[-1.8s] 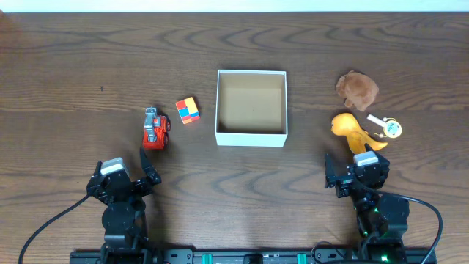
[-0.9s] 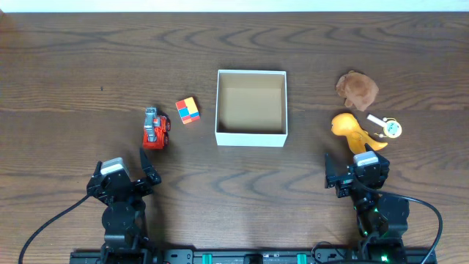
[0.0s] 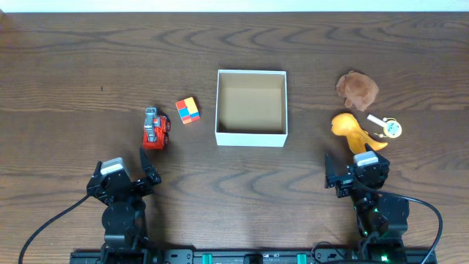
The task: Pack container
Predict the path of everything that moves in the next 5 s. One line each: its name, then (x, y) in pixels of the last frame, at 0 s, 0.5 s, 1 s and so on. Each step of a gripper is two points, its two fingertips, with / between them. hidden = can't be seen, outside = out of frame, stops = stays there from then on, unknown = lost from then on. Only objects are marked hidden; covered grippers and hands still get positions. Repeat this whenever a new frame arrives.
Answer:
red toy truck: (155, 128) (155, 128) (155, 128) (155, 128) (155, 128) (155, 128) (155, 128) (155, 128) (155, 128) (155, 127) (155, 118)
robot's left gripper: (102, 164)/(140, 150) (106, 158)/(145, 147) (91, 113)/(137, 104) (111, 75)/(152, 76) (117, 87)/(156, 89) (125, 104)/(162, 105) (131, 117)/(165, 118) (139, 122)/(171, 121) (141, 131)/(173, 129) (146, 130)/(168, 129) (148, 130)/(166, 129)

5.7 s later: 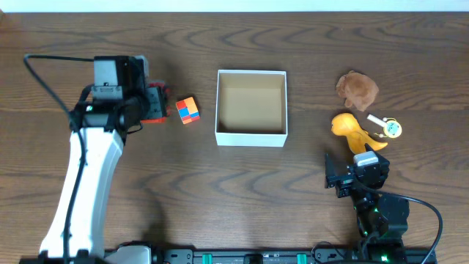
red toy truck: (154, 102) (211, 91) (238, 92) (242, 100) (243, 108) (237, 113) (236, 114) (236, 115) (238, 116) stops
robot's left gripper: (144, 101)/(164, 98) (198, 79)/(217, 79) (235, 90)/(253, 92) (231, 98)/(249, 100) (232, 102)/(250, 106) (225, 110)/(243, 112) (223, 113)/(241, 114) (222, 115)/(240, 116) (220, 114)/(244, 115) (231, 105)/(240, 106) (249, 106)/(249, 106)

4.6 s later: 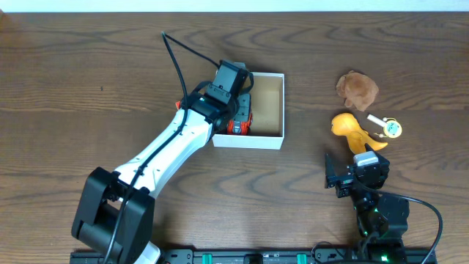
red toy truck: (240, 116) (240, 116) hidden hidden hidden hidden hidden hidden hidden hidden (230, 117)
robot's left gripper: (236, 101)/(239, 101) (257, 108)/(258, 108) (254, 119)/(255, 119) (246, 121)/(247, 121) (240, 111)/(240, 111) (243, 113)/(243, 113) (241, 119)/(241, 119) (235, 124)/(236, 124) (228, 120)/(229, 120) (234, 113)/(237, 114) (175, 89)/(198, 90)

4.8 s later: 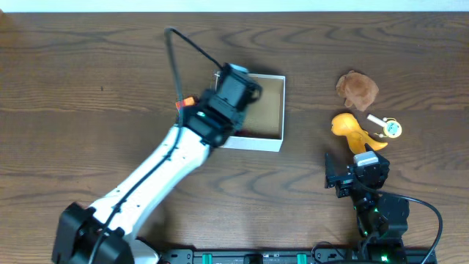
robot's left gripper: (211, 97)/(230, 102) (146, 90)/(168, 84) (163, 103)/(183, 96) (173, 106)/(192, 99) (179, 111)/(198, 104) (179, 113)/(197, 107) (178, 113)/(197, 107) (178, 112)/(196, 106) (178, 116)/(197, 110) (179, 115)/(192, 111) (174, 105)/(189, 100)

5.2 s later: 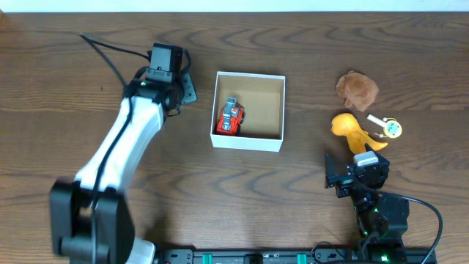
robot's left gripper: (173, 92)/(188, 88) (218, 72)/(235, 73) (233, 79)/(249, 84) (231, 79)/(246, 85) (223, 81)/(239, 84) (221, 86)/(236, 90) (217, 86)/(238, 90) (222, 85)/(237, 88) (241, 99)/(242, 99) (251, 99)/(252, 99) (249, 102)/(250, 102)

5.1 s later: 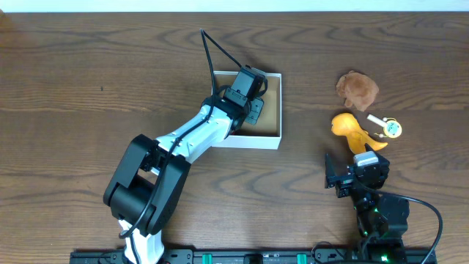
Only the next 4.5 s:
robot's left gripper: (247, 101)/(248, 101) (241, 97)/(242, 97) (239, 90)/(239, 90) (250, 96)/(250, 97) (250, 97)/(251, 98) (241, 97)/(241, 98) (237, 91)/(238, 92) (235, 71)/(244, 74) (229, 92)/(229, 92) (244, 118)/(245, 118)

